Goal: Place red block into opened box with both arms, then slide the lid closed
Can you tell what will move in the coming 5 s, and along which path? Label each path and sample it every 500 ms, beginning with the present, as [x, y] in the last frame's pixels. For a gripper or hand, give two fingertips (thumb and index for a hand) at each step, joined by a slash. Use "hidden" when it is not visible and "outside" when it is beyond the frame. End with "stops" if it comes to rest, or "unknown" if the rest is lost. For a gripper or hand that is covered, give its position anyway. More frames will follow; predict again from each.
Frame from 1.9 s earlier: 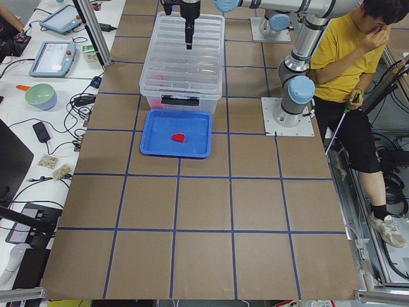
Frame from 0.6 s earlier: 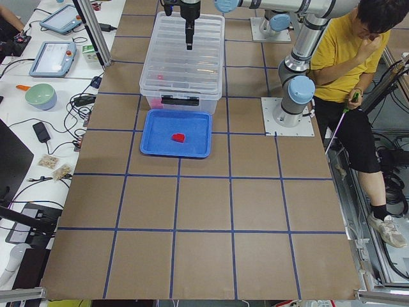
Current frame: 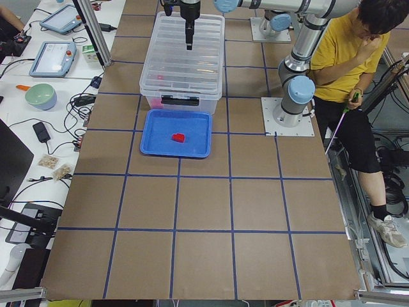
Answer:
clear ribbed plastic lid: [185, 54] [185, 54] [185, 52] [185, 50] [186, 46] [186, 42] [187, 37] [187, 33] [187, 32] stops
human hand on the right: [368, 40]/[378, 37] [368, 40]/[378, 38] [368, 40]/[378, 38] [368, 40]/[378, 38] [376, 46]/[383, 45] [385, 51]/[388, 52] [382, 46]/[386, 48] [377, 32]/[384, 31] [373, 33]/[381, 31] [370, 36]/[378, 34] [370, 40]/[378, 38]
robot's right gripper: [190, 14]/[193, 6] [192, 19]/[194, 10] [190, 19]/[193, 11] [189, 17]/[192, 9] [189, 13]/[191, 5] [189, 10]/[191, 2] [189, 7]/outside [190, 4]/outside [190, 2]/outside outside outside

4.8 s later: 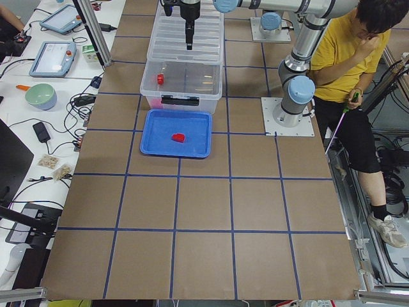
red block: [178, 138] [178, 138] [178, 138] [178, 138] [178, 138] [178, 138] [178, 138] [176, 130] [174, 122] [177, 103] [182, 80]
human hand on the right: [367, 39]/[376, 36] [374, 42]/[381, 41] [380, 46]/[386, 46] [385, 48]/[390, 49] [384, 45]/[388, 46] [380, 38]/[385, 38] [375, 31]/[382, 30] [379, 39]/[386, 37] [383, 47]/[389, 44] stops
robot's left gripper: [190, 50]/[191, 38] [190, 53]/[191, 40] [189, 86]/[192, 71] [187, 129]/[192, 113] [183, 141]/[188, 126] [181, 146]/[184, 130] [181, 146]/[183, 133] [179, 143]/[181, 137] [177, 133]/[178, 127] [181, 94]/[183, 88] [186, 77]/[187, 72]

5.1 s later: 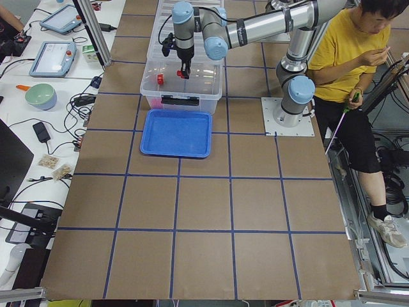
red block: [183, 74] [185, 80] [186, 87] [188, 91] hidden hidden hidden hidden hidden hidden hidden
human hand on the right: [385, 49]/[390, 47] [383, 48]/[387, 48] [381, 47]/[384, 48] [379, 46]/[383, 48] [381, 46]/[388, 47] [382, 45]/[391, 44] [381, 41]/[390, 39] [379, 37]/[390, 34] [378, 34]/[389, 31] [379, 36]/[388, 32] [379, 38]/[387, 34]
robot's left gripper: [187, 79]/[188, 74] [189, 89]/[190, 84] [191, 93]/[192, 88] [192, 96]/[193, 92] [194, 98]/[195, 94] [191, 99]/[193, 88] [186, 88]/[189, 75] [185, 62]/[188, 49] [189, 53]/[192, 41] [193, 56]/[196, 44] [191, 56]/[194, 43]

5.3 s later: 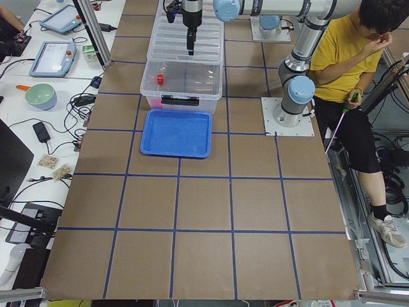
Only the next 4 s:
clear ribbed plastic lid: [187, 29] [187, 35] [186, 41] [186, 46] [185, 51] stops
human hand on the right: [380, 39]/[387, 35] [382, 46]/[390, 42] [385, 52]/[394, 49] [382, 42]/[391, 40] [379, 29]/[387, 29] [378, 29]/[386, 28] [377, 29]/[385, 27] [376, 29]/[384, 27] [375, 29]/[382, 28]
robot's right gripper: outside [194, 0]/outside [193, 7]/outside [194, 13]/[194, 5] [194, 15]/[194, 7] [191, 7]/outside outside outside outside

